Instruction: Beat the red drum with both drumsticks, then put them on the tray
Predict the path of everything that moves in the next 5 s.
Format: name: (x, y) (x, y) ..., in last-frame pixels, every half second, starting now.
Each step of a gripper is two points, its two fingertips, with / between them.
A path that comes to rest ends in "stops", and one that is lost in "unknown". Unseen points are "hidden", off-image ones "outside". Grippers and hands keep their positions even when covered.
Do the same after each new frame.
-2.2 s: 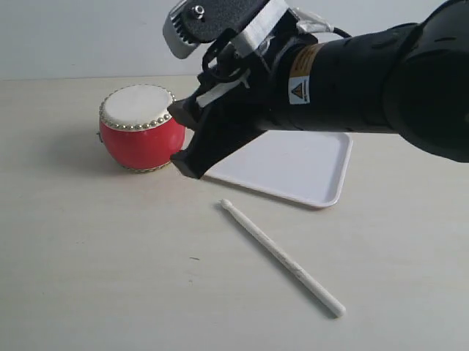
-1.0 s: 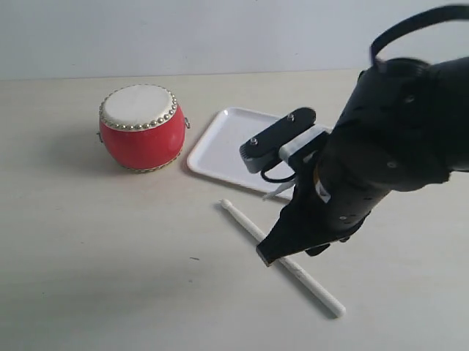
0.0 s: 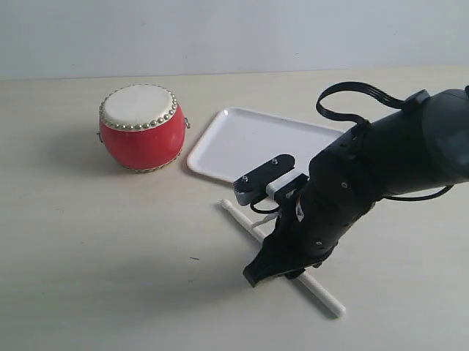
white drumstick: (283, 258) (282, 259) (246, 224) (224, 189) (229, 137) (239, 80) (233, 66) (216, 80) (205, 88) hidden hidden
white drumstick: hidden hidden hidden hidden hidden (23, 116) (27, 118) (34, 122) (39, 128) (42, 135) (39, 129)
robot's left gripper: outside outside outside outside outside outside/(7, 118) outside/(10, 127) (21, 128)/(29, 138) (18, 131)/(27, 141) (27, 145)/(35, 154) (18, 132)/(25, 143)
robot's right gripper: (273, 272)/(295, 255) (274, 264)/(283, 257) (244, 241)/(254, 234) (209, 189)/(220, 182) (202, 175)/(213, 168) (219, 75)/(227, 65) (234, 82)/(237, 70) (209, 80)/(208, 68) (219, 84)/(217, 73) (217, 82)/(215, 71) (216, 83)/(214, 72)

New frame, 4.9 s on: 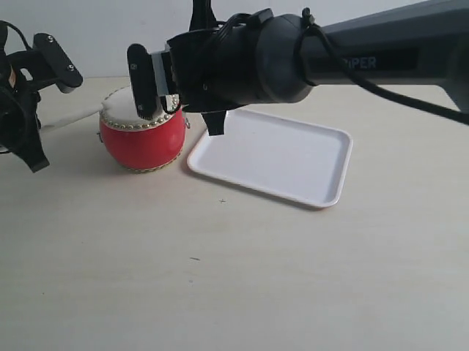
white drumstick: hidden hidden hidden hidden hidden hidden hidden (236, 57) (280, 61) (303, 68) (290, 110)
white drumstick: (38, 130) (43, 122) (44, 126) (40, 93) (50, 134) (41, 91) (44, 113) (74, 122) (148, 27) (224, 43) (237, 78)
robot's left gripper: (19, 135)/(26, 146) (21, 113)/(28, 124) (26, 135)/(32, 146) (16, 96)/(24, 107) (36, 151)/(43, 161) (22, 101)/(30, 111) (26, 128)/(34, 137) (38, 156)/(45, 165) (155, 13)/(167, 16) (222, 49)/(232, 48) (234, 98)/(243, 100)
robot's right gripper: (212, 75)/(210, 63) (217, 88)/(216, 77) (216, 76)/(215, 64) (227, 100)/(226, 89) (230, 71)/(230, 59) (224, 109)/(224, 98) (233, 89)/(233, 78) (231, 58)/(235, 47) (278, 72)/(286, 65) (300, 75)/(309, 70) (286, 117)/(295, 113)

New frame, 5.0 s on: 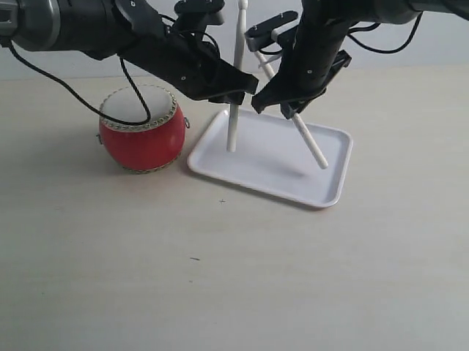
red drum: (142, 128) (141, 128) (134, 128) stops
white rectangular tray: (271, 156) (270, 158) (264, 164) (257, 169) stops
white drumstick: (290, 110) (288, 124) (287, 144) (282, 149) (281, 156) stops
white drumstick: (237, 76) (237, 108) (237, 137) (241, 149) (243, 152) stops
robot's left gripper: (234, 97)/(243, 98) (234, 124)/(243, 125) (235, 134)/(244, 135) (235, 157)/(244, 158) (241, 157)/(250, 159) (243, 135)/(267, 138) (249, 89)/(250, 89) outside outside outside outside
robot's right gripper: (286, 115)/(295, 111) (283, 124)/(291, 120) (283, 147)/(290, 143) (274, 150)/(282, 146) (272, 163)/(284, 156) (275, 147)/(293, 137) (261, 94)/(265, 93) (255, 1)/(256, 1) outside outside outside

